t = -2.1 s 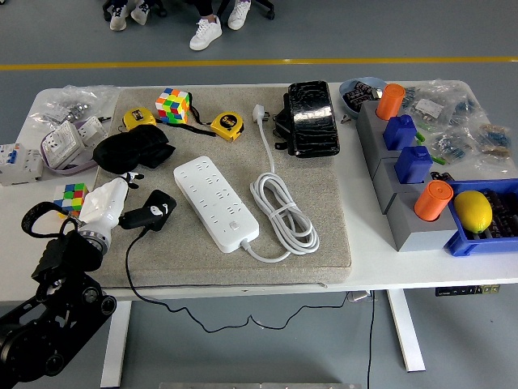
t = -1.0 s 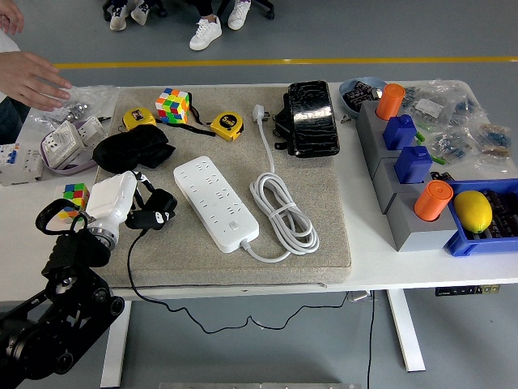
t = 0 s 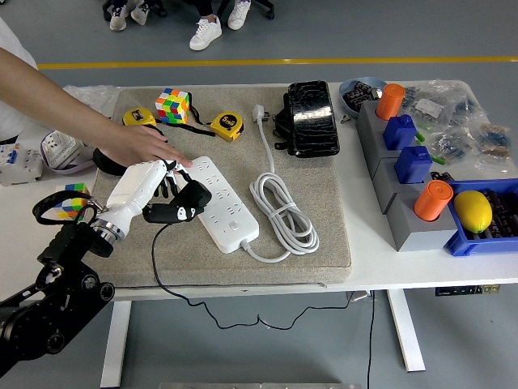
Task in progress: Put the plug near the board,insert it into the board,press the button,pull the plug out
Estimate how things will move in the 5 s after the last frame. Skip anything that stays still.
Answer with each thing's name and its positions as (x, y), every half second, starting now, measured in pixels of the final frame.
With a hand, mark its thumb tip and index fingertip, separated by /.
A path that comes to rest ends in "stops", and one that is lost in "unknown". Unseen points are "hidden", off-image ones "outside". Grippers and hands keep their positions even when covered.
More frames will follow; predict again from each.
white and black robot hand: (202, 210)/(191, 182) (202, 214)/(191, 186) (200, 216)/(190, 188) (198, 218)/(189, 188) (197, 218)/(190, 183) (202, 212)/(193, 167) (210, 211)/(196, 164) (214, 224)/(200, 183) (229, 225)/(217, 186) (240, 220)/(228, 181) (229, 219)/(216, 179)

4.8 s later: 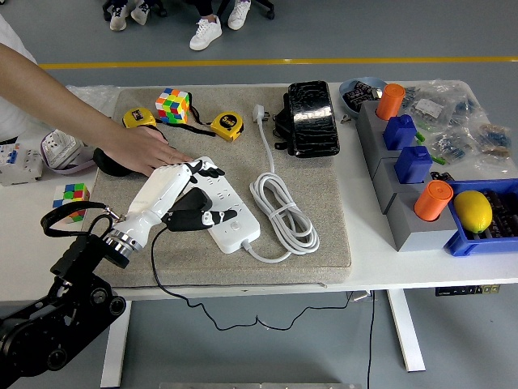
white and black robot hand: (236, 213)/(224, 173) (217, 229)/(203, 190) (216, 232)/(199, 186) (223, 227)/(209, 183) (240, 227)/(228, 186) (249, 244)/(248, 202) (229, 266)/(243, 220) (220, 271)/(236, 224) (227, 258)/(238, 211) (208, 189)/(206, 173) (185, 158)/(180, 151)

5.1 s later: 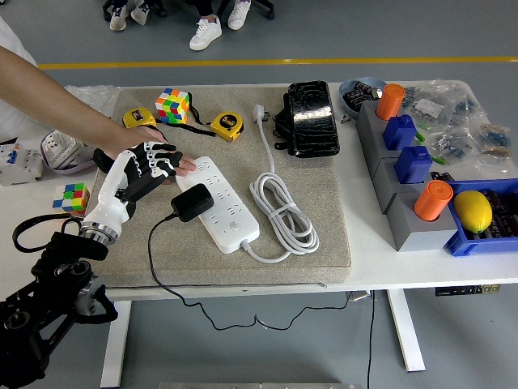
white and black robot hand: (180, 154)/(176, 148) (183, 156)/(178, 149) (221, 197)/(217, 178) (223, 251)/(230, 217) (223, 265)/(236, 227) (225, 264)/(238, 229) (225, 262)/(238, 229) (228, 255)/(240, 224) (236, 225)/(242, 194) (225, 185)/(221, 162) (222, 203)/(214, 174)

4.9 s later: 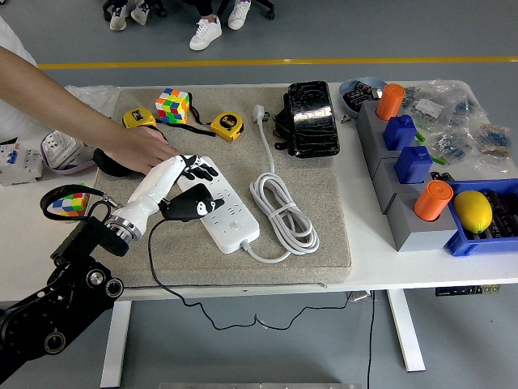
black power adapter plug: (193, 203) (193, 203) (193, 203) (194, 203) (186, 188) (161, 200) (159, 208) stops
white and black robot hand: (223, 202)/(217, 174) (216, 207)/(202, 173) (214, 211)/(201, 183) (214, 208)/(202, 183) (204, 194)/(193, 168) (177, 202)/(165, 179) (174, 206)/(160, 181) (164, 184)/(146, 158) (124, 150)/(106, 132) (89, 133)/(73, 123) (80, 132)/(64, 122)
human hand: (167, 143)/(193, 161) (167, 143)/(194, 161) (167, 143)/(194, 161) (168, 144)/(195, 163) (168, 144)/(194, 164) (150, 126)/(175, 146) (78, 57)/(88, 68) outside outside outside outside

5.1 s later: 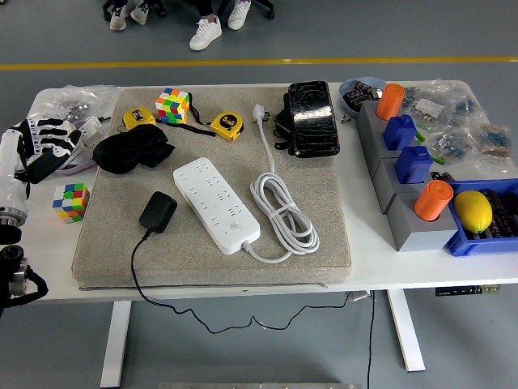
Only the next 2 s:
white and black robot hand: (79, 132)/(63, 122) (85, 135)/(70, 126) (88, 135)/(75, 125) stops

